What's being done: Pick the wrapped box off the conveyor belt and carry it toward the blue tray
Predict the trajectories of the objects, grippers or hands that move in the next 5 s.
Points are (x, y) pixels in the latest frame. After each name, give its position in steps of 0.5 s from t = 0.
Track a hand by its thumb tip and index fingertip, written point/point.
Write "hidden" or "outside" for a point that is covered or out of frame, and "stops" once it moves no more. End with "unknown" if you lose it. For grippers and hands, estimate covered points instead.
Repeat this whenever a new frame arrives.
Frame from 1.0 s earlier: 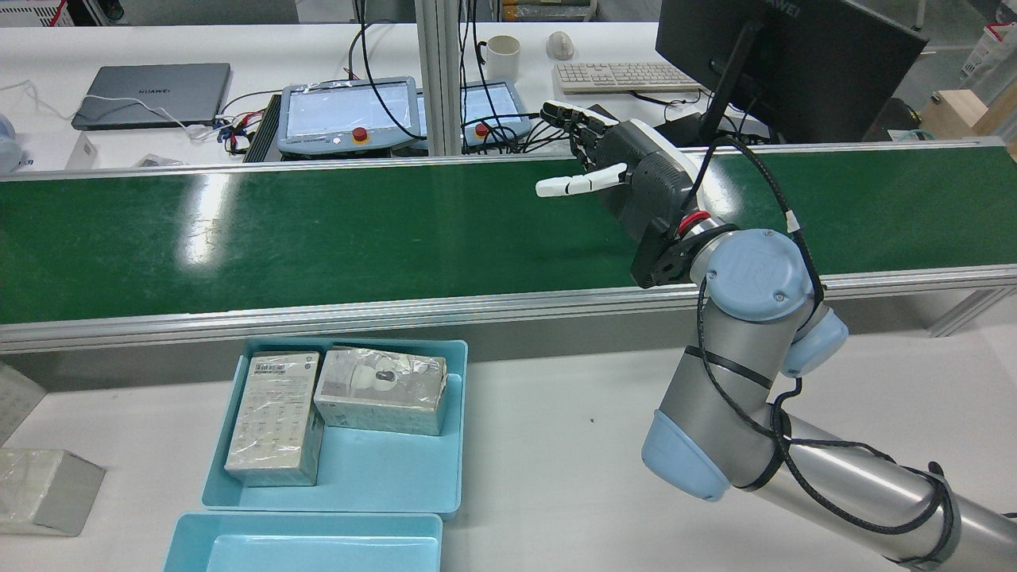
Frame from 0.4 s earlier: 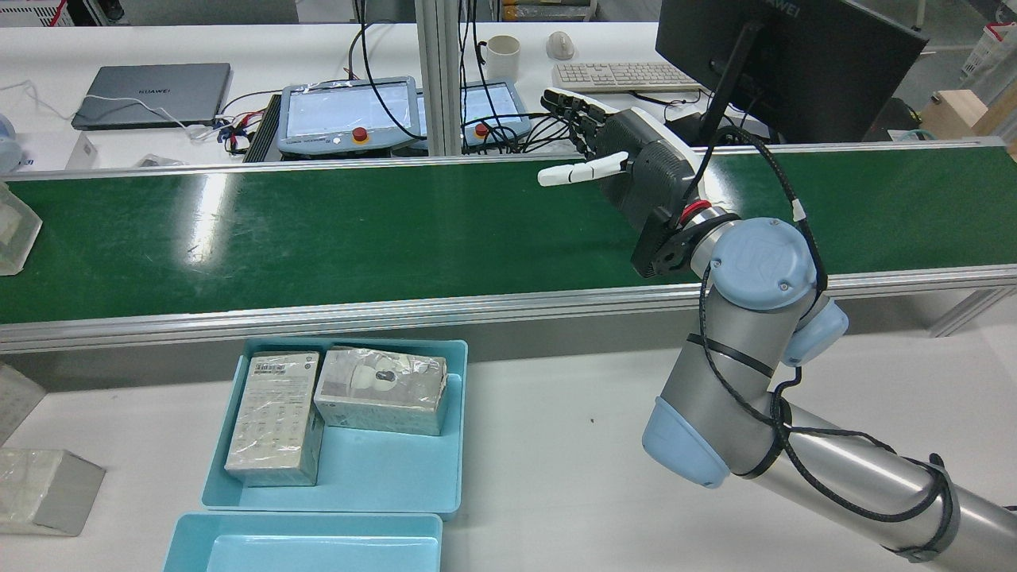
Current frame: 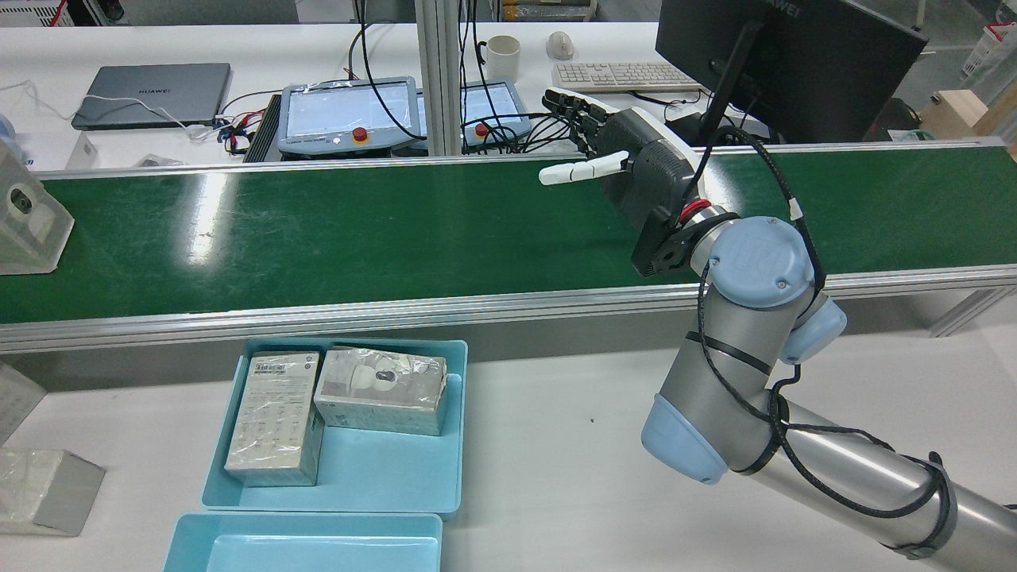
plastic-wrapped white box: (19, 208) (41, 199) (73, 195) (115, 195) (157, 194) (202, 191) (245, 189) (287, 187) (329, 186) (371, 184) (412, 182)
five-fingered robot hand: (542, 176)/(547, 92) (542, 176)/(547, 92) (542, 175)/(547, 92) (535, 180)/(536, 95) (528, 184)/(526, 98) (526, 189)/(524, 103) (528, 188)/(526, 102) (527, 190)/(525, 104) (525, 196)/(524, 110) (522, 204)/(521, 117) (519, 208)/(517, 123)

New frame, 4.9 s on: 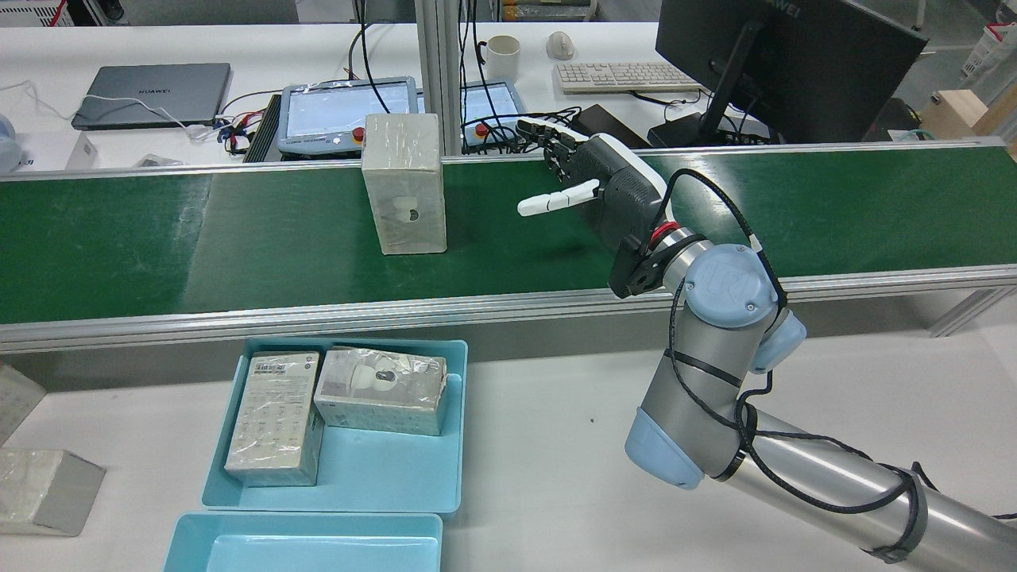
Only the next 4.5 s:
plastic-wrapped white box: (404, 183) (447, 181) (490, 179) (500, 173) (458, 161) (327, 184) (208, 254) (153, 289) (91, 305) (95, 384)
five-fingered robot hand: (520, 208)/(518, 122) (515, 208)/(513, 127) (511, 207)/(508, 132) (497, 206)/(489, 129) (467, 203)/(450, 114) (346, 226)/(323, 135) (235, 296)/(211, 200) (188, 335)/(162, 234) (96, 340)/(62, 235) (24, 339)/(9, 224)

